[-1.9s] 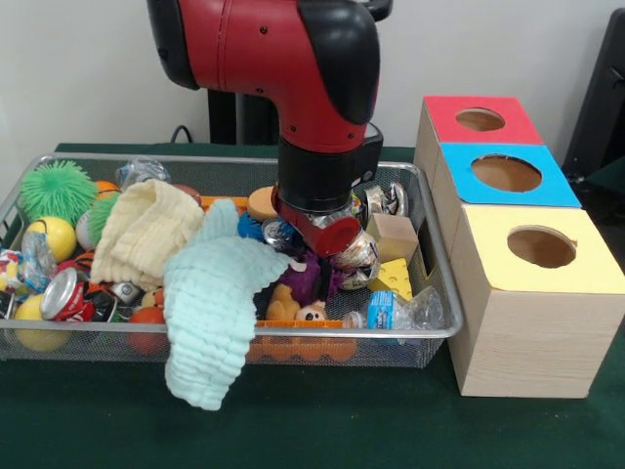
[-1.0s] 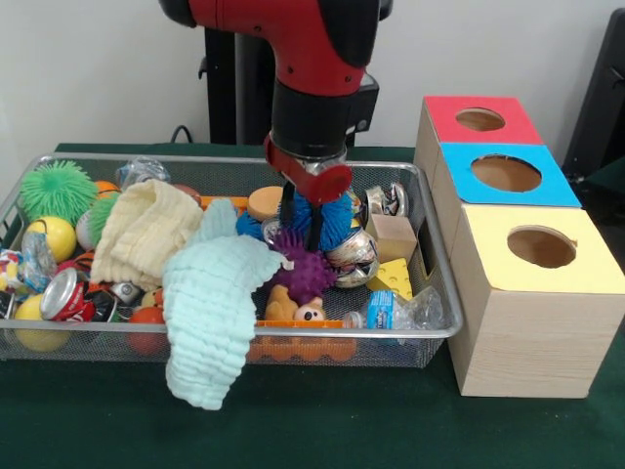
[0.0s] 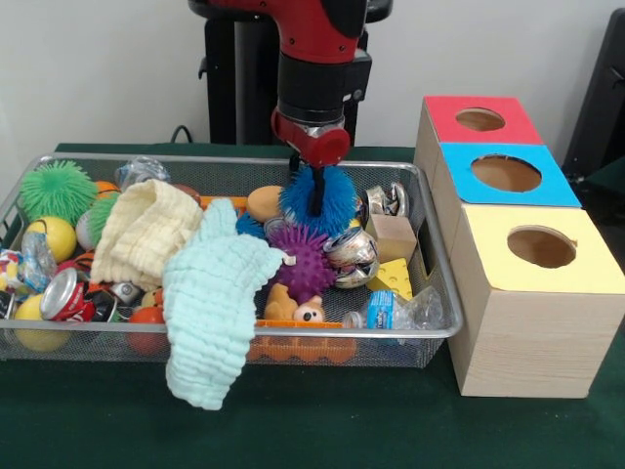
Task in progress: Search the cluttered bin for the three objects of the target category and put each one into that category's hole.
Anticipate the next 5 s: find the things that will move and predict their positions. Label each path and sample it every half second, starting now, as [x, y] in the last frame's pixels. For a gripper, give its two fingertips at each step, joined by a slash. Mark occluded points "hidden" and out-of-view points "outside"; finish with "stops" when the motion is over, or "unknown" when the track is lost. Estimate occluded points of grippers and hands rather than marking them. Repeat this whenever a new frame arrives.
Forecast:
blue spiky ball: [318, 200] [313, 200] [302, 201] [222, 169] [163, 146] [144, 145] [135, 152] [94, 162] [71, 199] [66, 221] [66, 221]
gripper: [307, 210]/[290, 195] [290, 209]/[290, 209] [277, 209]/[277, 209] [210, 189]/[210, 189] [139, 146]/[139, 146] [122, 159]/[122, 159] [117, 164]/[117, 164] [77, 174]/[77, 174] [41, 188]/[29, 173] [34, 189]/[20, 173] [54, 174]/[37, 158]

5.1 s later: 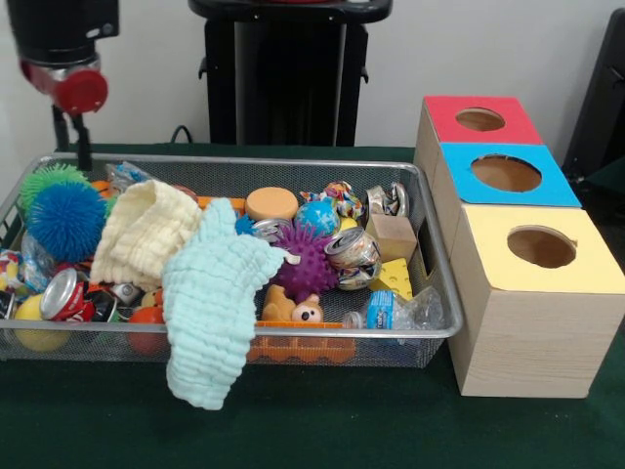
gripper: [81, 164]/[63, 149] [196, 162]/[171, 149] [231, 181]/[206, 170] [219, 187]/[193, 177] [263, 165]/[237, 158] [289, 140]/[264, 135] [293, 132]/[267, 127] [337, 138]/[311, 137] [351, 145]/[325, 142] [327, 147]/[303, 142] [324, 153]/[301, 149]

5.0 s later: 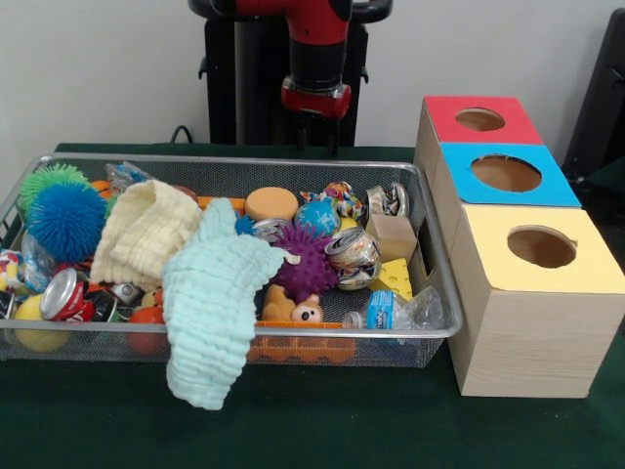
gripper: [324, 153]/[301, 149] [324, 153]/[301, 149] [324, 153]/[301, 149] [324, 154]/[300, 150] [320, 156]/[296, 151] [317, 151]/[293, 144] [320, 152]/[296, 146] [323, 153]/[298, 147] [326, 155]/[302, 148] [326, 163]/[302, 155] [327, 180]/[302, 172]

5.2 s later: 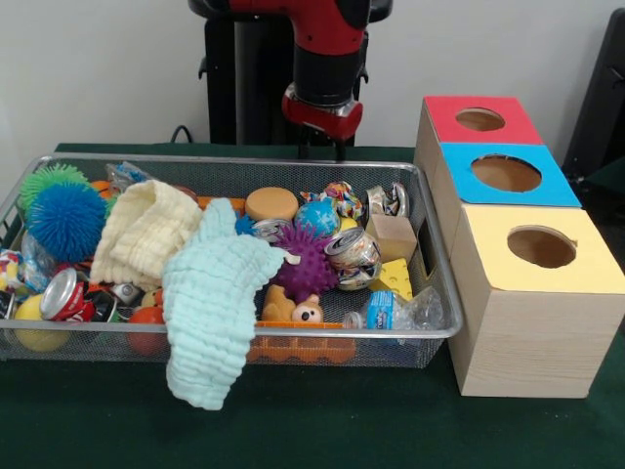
gripper: [328, 175]/[303, 166] [331, 167]/[306, 157] [335, 156]/[310, 146] [335, 151]/[309, 140] [334, 148]/[309, 137] [329, 151]/[304, 140] [320, 162]/[295, 151] [307, 192]/[281, 181] [303, 210]/[276, 199] [335, 222]/[308, 213] [341, 221]/[313, 212]

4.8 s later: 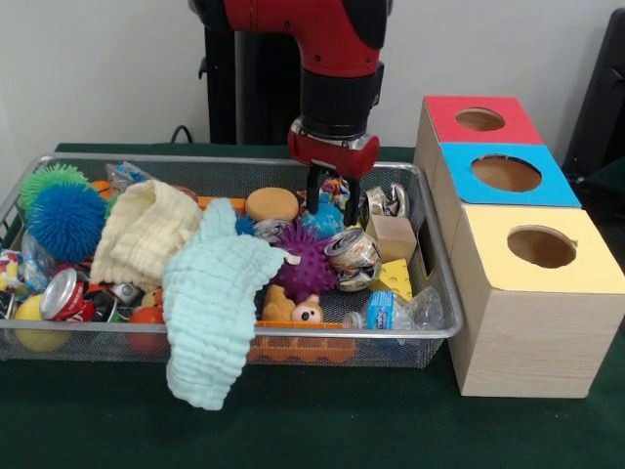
crumpled colorful wrapper: [336, 196] [335, 196] [334, 197] [336, 200] [339, 201] [340, 202] [341, 202] [341, 203] [342, 204] [341, 205] [346, 208]
gripper: [340, 222]/[312, 213] [339, 220]/[311, 212] [324, 214]/[297, 206] [325, 208]/[297, 201] [331, 200]/[304, 195] [341, 199]/[313, 195] [343, 203]/[316, 199] [343, 207]/[315, 204] [344, 212]/[317, 211] [347, 213]/[321, 211] [355, 220]/[333, 219]

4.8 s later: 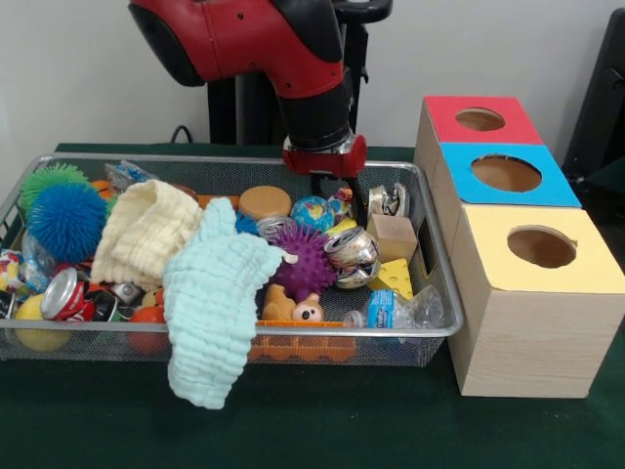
crumpled colorful wrapper: [344, 206] [350, 213] [350, 213] [356, 197] [364, 177] [358, 169] [353, 159] [348, 142] [345, 114] [343, 84] [349, 66]
crushed silver and gold can: [388, 202] [386, 199] [386, 199] [390, 194] [395, 189] [394, 190] [388, 194] [384, 197] stops
gripper: [352, 217]/[325, 215] [352, 221]/[352, 221] [352, 221]/[352, 221] [358, 202]/[358, 202] [364, 182]/[364, 182] [354, 176]/[354, 176] [348, 166]/[348, 166] [341, 149]/[341, 149] [340, 124]/[340, 124] [335, 91]/[335, 91] [343, 67]/[342, 67]

